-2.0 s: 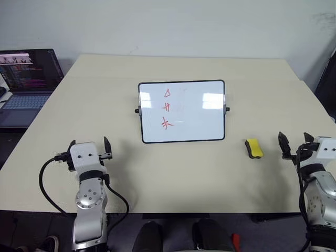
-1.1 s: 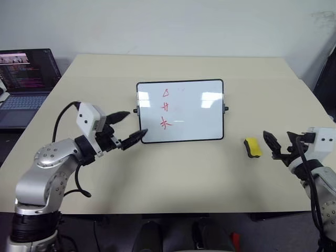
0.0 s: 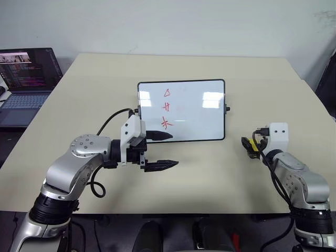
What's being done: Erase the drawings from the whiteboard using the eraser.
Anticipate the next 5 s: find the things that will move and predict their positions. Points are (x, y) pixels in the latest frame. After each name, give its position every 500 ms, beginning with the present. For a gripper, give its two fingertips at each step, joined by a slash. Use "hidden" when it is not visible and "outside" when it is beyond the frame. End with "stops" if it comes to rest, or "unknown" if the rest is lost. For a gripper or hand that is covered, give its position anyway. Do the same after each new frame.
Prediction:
yellow and black eraser: (254, 149) (255, 148) (256, 145) (255, 146) (255, 147) (257, 145) (257, 145) (211, 116) (187, 100) (178, 99) (169, 97)
left gripper: (173, 137)/(179, 162) (171, 138)/(177, 162) (167, 138)/(174, 163) (165, 143)/(173, 168) (169, 141)/(175, 167) (167, 141)/(174, 167) (166, 143)/(173, 169) (136, 123)/(152, 141) (124, 115)/(141, 133) (123, 113)/(140, 130) (122, 110)/(138, 127)
right gripper: (242, 138)/(264, 136) (242, 140)/(262, 138) (248, 141)/(259, 138) (246, 142)/(258, 139) (243, 142)/(261, 138) (248, 140)/(260, 138) (248, 140)/(260, 138) (201, 114)/(214, 109) (179, 102)/(191, 95) (171, 101)/(181, 93) (162, 99)/(172, 92)

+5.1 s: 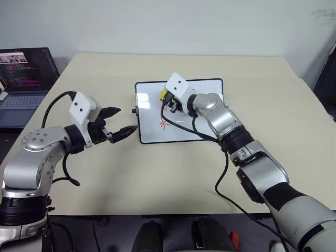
yellow and black eraser: (167, 97) (169, 87) (167, 98) (170, 96) (174, 93) (170, 94) (166, 99) (166, 98) (166, 98) (167, 95) (177, 96)
left gripper: (121, 109)/(138, 126) (123, 112)/(139, 128) (124, 113)/(140, 130) (126, 114)/(142, 132) (130, 117)/(145, 134) (129, 117)/(144, 134) (129, 117)/(144, 135) (130, 119)/(144, 137) (130, 120)/(145, 139) stops
right gripper: (161, 99)/(170, 91) (163, 89)/(171, 81) (161, 100)/(169, 92) (164, 99)/(173, 91) (168, 95)/(177, 87) (162, 96)/(172, 88) (159, 101)/(169, 92) (159, 100)/(169, 92) (159, 100)/(169, 91) (160, 97)/(170, 89) (168, 97)/(180, 90)

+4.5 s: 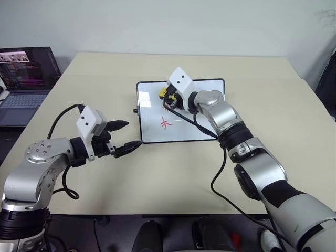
yellow and black eraser: (167, 95) (177, 96) (187, 97) (196, 114) (195, 122) (170, 108) (169, 109) (167, 104) (171, 99) (174, 96) (173, 97)
right gripper: (160, 97)/(170, 89) (168, 97)/(180, 90) (176, 96)/(191, 90) (186, 114)/(199, 108) (185, 123)/(198, 116) (162, 110)/(173, 102) (162, 112)/(171, 103) (161, 107)/(170, 98) (164, 101)/(173, 93) (168, 99)/(177, 90) (167, 101)/(175, 92)

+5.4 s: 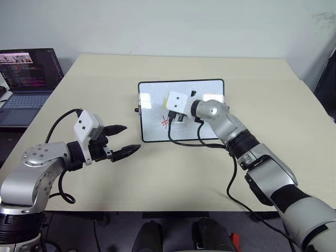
yellow and black eraser: (172, 104) (174, 107) (194, 130) (180, 128) (169, 122) (168, 117) (169, 115) (171, 122) (175, 128) (179, 134) (178, 134)
left gripper: (128, 128)/(142, 145) (127, 128)/(141, 145) (125, 132)/(138, 148) (122, 133)/(135, 150) (124, 136)/(136, 153) (124, 136)/(137, 153) (126, 137)/(138, 154) (127, 137)/(139, 155) (127, 139)/(139, 156) (128, 140)/(140, 157) (128, 141)/(140, 158)
right gripper: (165, 108)/(173, 98) (167, 111)/(175, 101) (185, 132)/(196, 125) (171, 129)/(182, 121) (162, 125)/(170, 116) (161, 121)/(170, 111) (162, 119)/(170, 110) (165, 126)/(172, 116) (169, 132)/(175, 122) (172, 137)/(179, 128) (172, 138)/(178, 128)

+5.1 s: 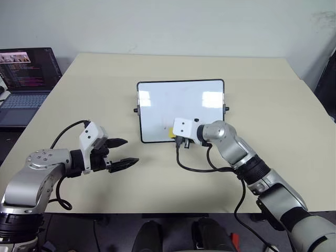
yellow and black eraser: (177, 134) (167, 123) (170, 130) (173, 128) (179, 118) (184, 107) (201, 108) (227, 120) (244, 134) (255, 144) (255, 144)
left gripper: (128, 142)/(140, 159) (128, 144)/(139, 161) (127, 143)/(138, 161) (128, 140)/(139, 158) (130, 135)/(140, 154) (131, 131)/(142, 150) (148, 121)/(157, 142) (171, 123)/(176, 146) (197, 130)/(198, 155) (199, 130)/(202, 155) (133, 119)/(154, 131)
right gripper: (171, 138)/(177, 128) (161, 128)/(167, 118) (164, 135)/(169, 125) (167, 133)/(172, 123) (172, 122)/(179, 112) (178, 111)/(186, 101) (192, 109)/(204, 102) (217, 119)/(231, 113) (235, 131)/(248, 127) (240, 139)/(259, 134) (233, 140)/(256, 134)

